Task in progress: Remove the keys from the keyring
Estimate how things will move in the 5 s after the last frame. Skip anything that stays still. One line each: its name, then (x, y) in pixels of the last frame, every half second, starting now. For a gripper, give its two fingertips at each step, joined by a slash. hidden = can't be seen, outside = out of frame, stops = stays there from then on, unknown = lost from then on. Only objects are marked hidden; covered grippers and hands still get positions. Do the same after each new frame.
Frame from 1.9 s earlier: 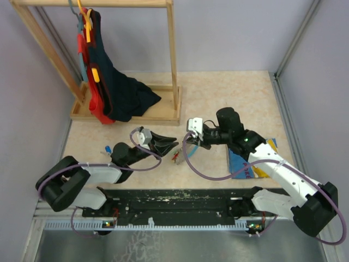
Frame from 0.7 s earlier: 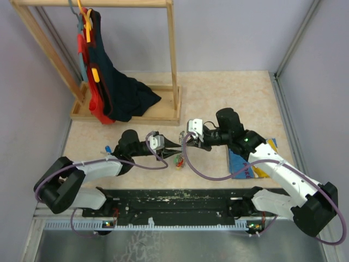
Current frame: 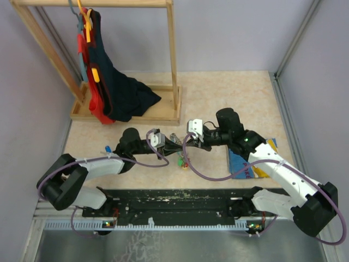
large keyring with blue handle and keys: (180, 149) (182, 151) (186, 155) (184, 154) (178, 146) (178, 148) (178, 147) (178, 145) (178, 144) (179, 146) (179, 146)
robot's left gripper: (183, 148)/(183, 149) (184, 148)/(184, 149) (184, 147)/(184, 147) (183, 146)/(183, 146) (180, 144)/(180, 144) (178, 142)/(178, 142) (178, 141)/(178, 141) stops

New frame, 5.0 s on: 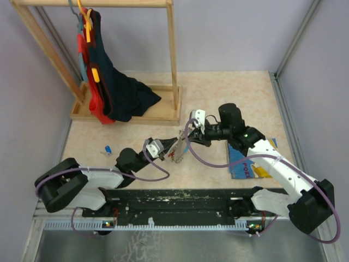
large keyring with blue handle and keys: (179, 146) (180, 144) (181, 143) (180, 141) (181, 144) (185, 151) (188, 154) (188, 155) (187, 159) stops
robot's left gripper: (177, 138)/(177, 138) (175, 133)/(175, 133) (178, 133)/(178, 133) (179, 134)/(180, 135) (169, 133)/(176, 142) (181, 133)/(184, 143) (185, 140)/(187, 147) (189, 145)/(189, 146) stops
robot's right gripper: (187, 139)/(187, 138) (183, 135)/(183, 135) (181, 133)/(181, 132) (181, 132)/(181, 132) (182, 134)/(182, 134) (186, 139)/(186, 138) (187, 142)/(187, 141) (187, 143)/(187, 143) (187, 143)/(187, 138) stops

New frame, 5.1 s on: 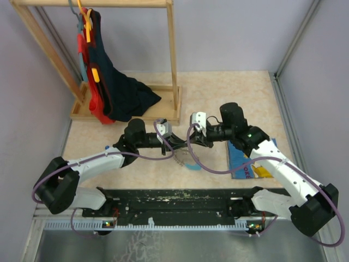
large keyring with blue handle and keys: (187, 157) (188, 156) (187, 158) (189, 159) (188, 158) (186, 151) (184, 145) (183, 140) (183, 141) (184, 145) (183, 143)
robot's left gripper: (187, 144)/(187, 144) (188, 145)/(188, 145) (188, 146)/(188, 147) (189, 146)/(189, 149) (190, 149)/(190, 149) (190, 145)/(190, 145) (184, 131)/(184, 131) (183, 129)/(183, 129) (186, 130)/(186, 130) (188, 133)/(188, 133) (188, 132)/(188, 132)

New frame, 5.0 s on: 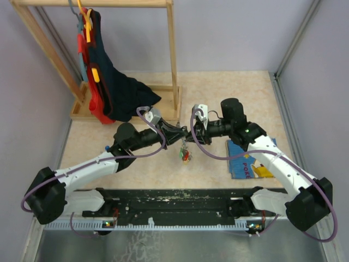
robot's left gripper: (188, 132)/(188, 132) (184, 135)/(184, 135) (178, 139)/(178, 139) (181, 130)/(181, 130) (185, 133)/(185, 133) (187, 134)/(187, 134) (187, 133)/(187, 133) (189, 134)/(189, 134) (191, 136)/(191, 136) (189, 136)/(189, 136) (181, 140)/(181, 140)
robot's right gripper: (185, 139)/(185, 137) (185, 140)/(184, 140) (185, 142)/(185, 142) (185, 145)/(184, 141) (185, 147)/(184, 141) (185, 146)/(184, 139) (187, 146)/(187, 140) (188, 145)/(187, 139) (187, 143)/(187, 140) stops

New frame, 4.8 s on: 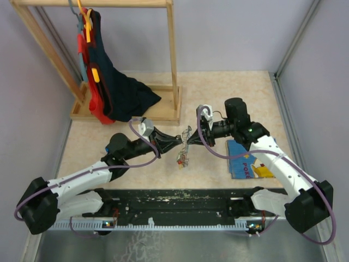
large keyring with blue handle and keys: (185, 146) (178, 145) (182, 144) (184, 144) (186, 146) (189, 148) (189, 148) (188, 148) (187, 149) (187, 151) (192, 151)
robot's left gripper: (181, 139)/(181, 139) (181, 136)/(181, 136) (184, 134)/(184, 134) (186, 134)/(186, 134) (187, 134)/(187, 134) (188, 134)/(188, 134) (188, 134)/(188, 134) (189, 136)/(189, 136) (189, 136)/(189, 136) (181, 139)/(181, 139) (180, 139)/(180, 139)

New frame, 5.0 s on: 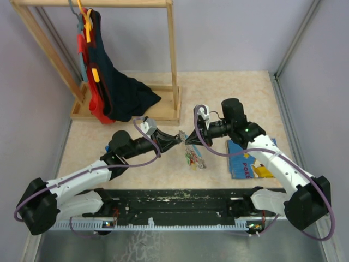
large keyring with blue handle and keys: (192, 151) (193, 152) (188, 148) (183, 146) (182, 148) (182, 148) (169, 150) (172, 149) (176, 149) (178, 148) (179, 149)
robot's right gripper: (185, 142)/(185, 142) (186, 142)/(186, 142) (184, 140)/(184, 140) (184, 140)/(184, 140) (184, 141)/(184, 141) (183, 142)/(183, 142) (182, 146)/(182, 145) (181, 148)/(181, 144) (181, 148)/(180, 143) (181, 146)/(181, 141) (181, 144)/(181, 142)

